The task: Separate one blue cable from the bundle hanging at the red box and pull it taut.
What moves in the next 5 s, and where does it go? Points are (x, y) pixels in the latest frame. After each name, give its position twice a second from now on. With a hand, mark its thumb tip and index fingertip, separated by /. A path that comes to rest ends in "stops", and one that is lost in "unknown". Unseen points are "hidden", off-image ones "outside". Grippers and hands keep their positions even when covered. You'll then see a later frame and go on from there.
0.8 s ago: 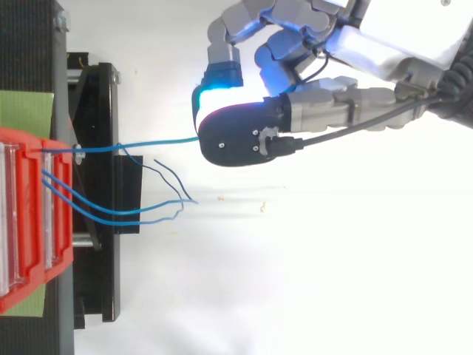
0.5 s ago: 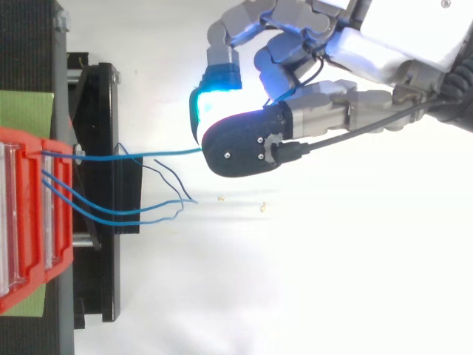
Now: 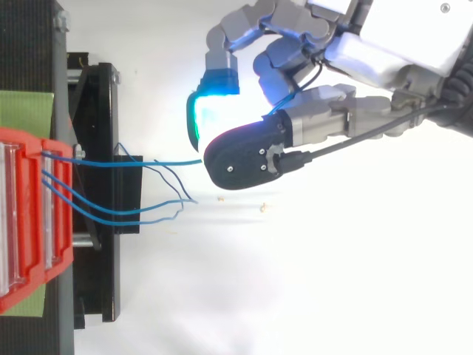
blue cable: (177, 163) (176, 158) (175, 156) stops
robot hand: (204, 158)/(214, 152) (207, 171)/(215, 154) (204, 171)/(216, 154) stops

